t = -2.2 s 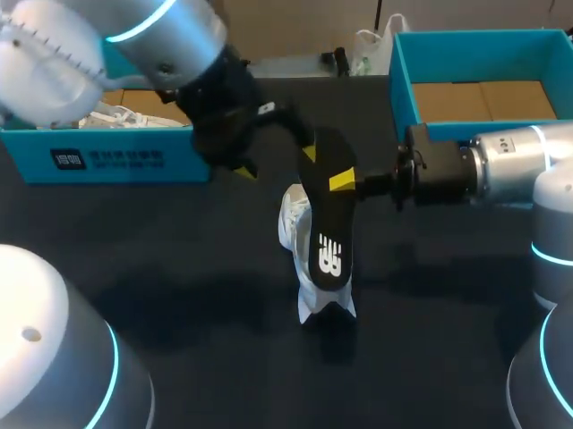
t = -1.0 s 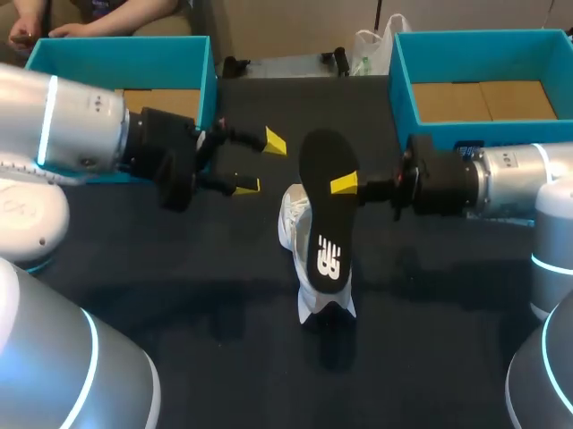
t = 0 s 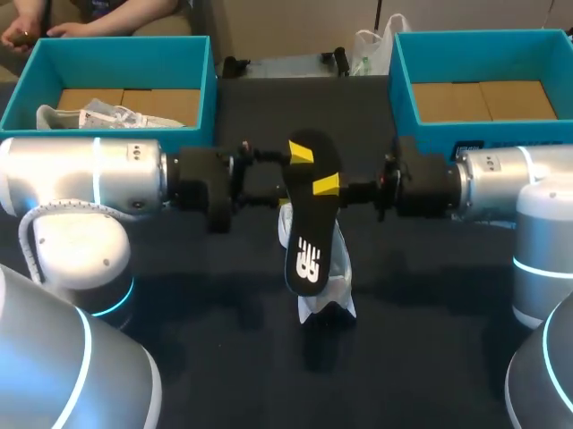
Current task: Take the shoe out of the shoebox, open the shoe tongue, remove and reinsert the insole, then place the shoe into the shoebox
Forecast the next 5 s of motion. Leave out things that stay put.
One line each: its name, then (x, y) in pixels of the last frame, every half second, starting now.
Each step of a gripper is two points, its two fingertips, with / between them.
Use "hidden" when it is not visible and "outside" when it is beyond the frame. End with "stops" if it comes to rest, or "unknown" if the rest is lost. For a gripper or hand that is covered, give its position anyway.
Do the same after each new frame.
black and blue insole: (312, 210) (311, 211) (310, 212) (309, 216) (298, 221) (287, 226) (282, 223) (269, 212) (263, 193) (258, 177) (270, 196)
robot's left gripper: (311, 160)/(301, 193) (312, 170)/(309, 188) (318, 172)/(316, 185) (318, 181)/(318, 184) (311, 182)/(310, 185) (300, 197)/(300, 200) (297, 197)/(297, 200) (293, 195)/(293, 199) (287, 188)/(286, 191) (285, 187)/(284, 191) (295, 199)/(295, 202)
robot's right gripper: (313, 191)/(313, 193) (311, 190)/(311, 192) (309, 191)/(309, 193) (311, 194)/(311, 195) (326, 190)/(330, 212) (351, 196)/(361, 210) (357, 202)/(370, 205) (363, 203)/(380, 188) (366, 220)/(373, 184) (372, 219)/(368, 176) (377, 232)/(371, 184)

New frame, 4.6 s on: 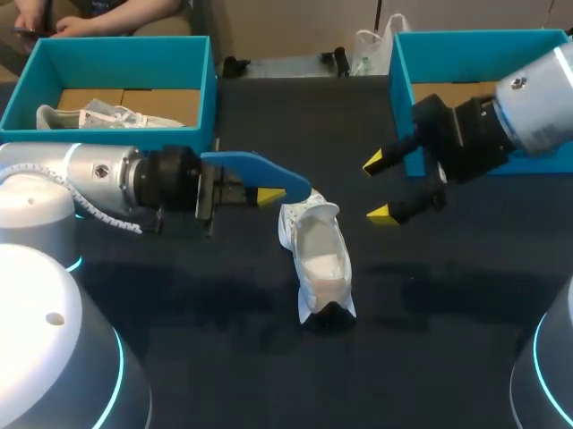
black and blue insole: (258, 177) (273, 201) (286, 223) (293, 223) (293, 223) (293, 223) (293, 223) (293, 223) (294, 227) (304, 237) (314, 248)
robot's left gripper: (285, 187)/(285, 191) (297, 206)/(296, 210) (303, 232)/(303, 235) (309, 233)/(309, 236) (309, 233)/(309, 236) (309, 233)/(309, 236) (309, 233)/(309, 236) (309, 233)/(309, 236) (309, 233)/(309, 237) (319, 246)/(319, 250) (324, 252)/(324, 255)
robot's right gripper: (371, 219)/(368, 176) (378, 233)/(371, 185) (370, 249)/(359, 201) (362, 254)/(353, 207) (363, 255)/(353, 207) (361, 259)/(354, 212) (352, 261)/(346, 216) (354, 266)/(349, 222) stops

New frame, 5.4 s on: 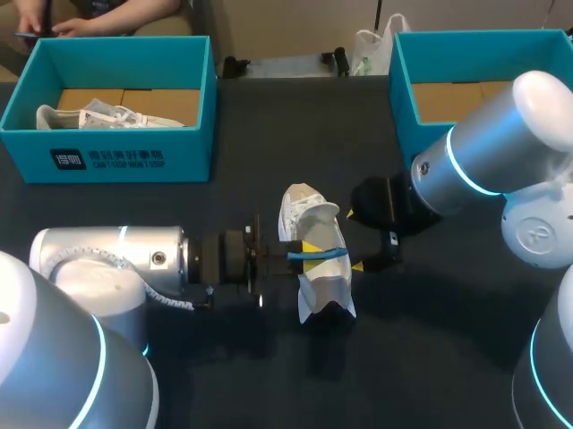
robot's left gripper: (324, 257)/(324, 260) (323, 257)/(323, 260) (324, 256)/(324, 259) (326, 257)/(326, 260) (329, 251)/(329, 258) (326, 244)/(327, 262) (318, 259)/(318, 264) (316, 265)/(316, 267) (317, 257)/(317, 259) (323, 248)/(323, 268) (319, 265)/(319, 267)

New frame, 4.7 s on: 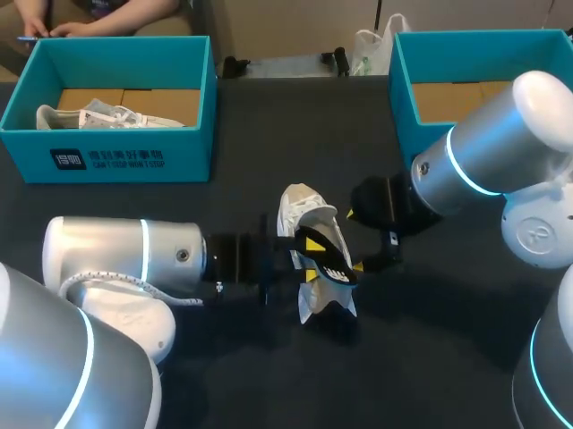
black and blue insole: (324, 255) (323, 248) (322, 245) stops
robot's left gripper: (322, 253)/(322, 271) (320, 266)/(320, 268) (318, 261)/(318, 262) (328, 259)/(328, 263) (322, 261)/(322, 263) (326, 251)/(325, 265) (328, 263)/(328, 266) (322, 263)/(322, 265) (328, 256)/(327, 267) (325, 270)/(325, 272) (320, 273)/(320, 274)

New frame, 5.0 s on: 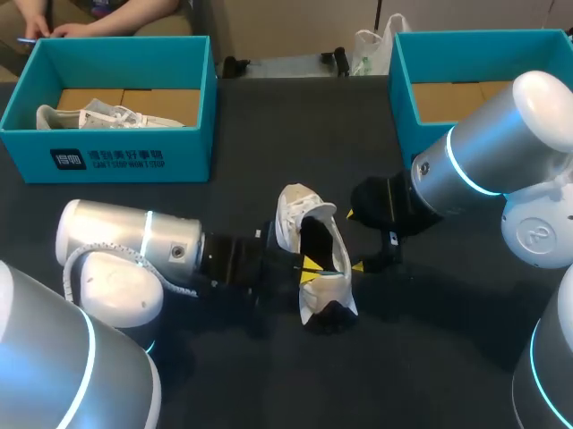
robot's left gripper: (320, 273)/(320, 274) (324, 253)/(321, 275) (314, 249)/(309, 274) (304, 232)/(294, 259) (304, 200)/(278, 241) (306, 192)/(267, 230) (309, 193)/(266, 227) (307, 197)/(263, 229) (306, 196)/(279, 212) (312, 213)/(311, 213) (317, 231)/(316, 232)
robot's right gripper: (357, 267)/(353, 222) (357, 267)/(353, 222) (357, 267)/(353, 222) (357, 267)/(353, 222) (360, 268)/(358, 223) (383, 256)/(380, 213) (417, 237)/(411, 197) (449, 218)/(440, 177) (458, 210)/(454, 166) stops

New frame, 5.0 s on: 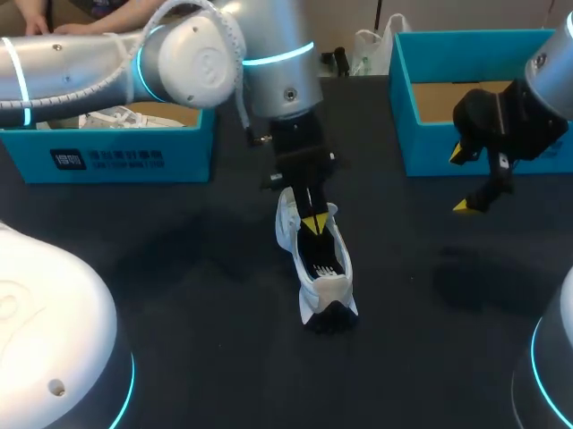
robot's left gripper: (317, 231)/(316, 232) (322, 251)/(321, 251) (322, 259)/(321, 259) (321, 265)/(321, 265) (324, 264)/(324, 264) (326, 277)/(325, 277) (332, 280)/(332, 280) (328, 292)/(327, 292) (329, 293)/(328, 293) (323, 260)/(322, 260) (316, 247)/(309, 248)

